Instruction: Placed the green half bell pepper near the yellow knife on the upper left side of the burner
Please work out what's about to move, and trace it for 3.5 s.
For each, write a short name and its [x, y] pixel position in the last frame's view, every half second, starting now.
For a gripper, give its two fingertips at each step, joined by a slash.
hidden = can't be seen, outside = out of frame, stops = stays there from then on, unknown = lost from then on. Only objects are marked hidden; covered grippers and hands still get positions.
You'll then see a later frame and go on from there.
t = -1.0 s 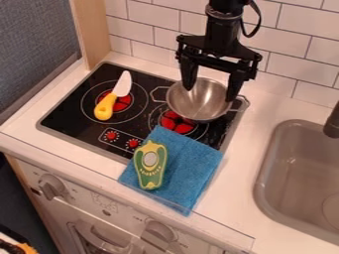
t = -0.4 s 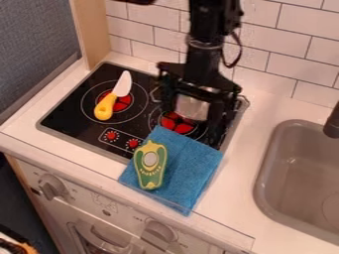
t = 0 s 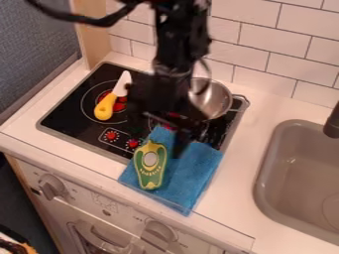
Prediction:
green half bell pepper: [150, 165] [149, 167] [150, 152] [151, 102] [147, 64] [144, 64] [142, 72] [140, 78]
black robot gripper: [134, 138]/[176, 156] [128, 157]/[167, 173] [131, 150]/[168, 163] [133, 104]/[168, 111] [130, 67]/[162, 73] [128, 62]/[159, 69] [125, 61]/[157, 68] [123, 60]/[156, 67]

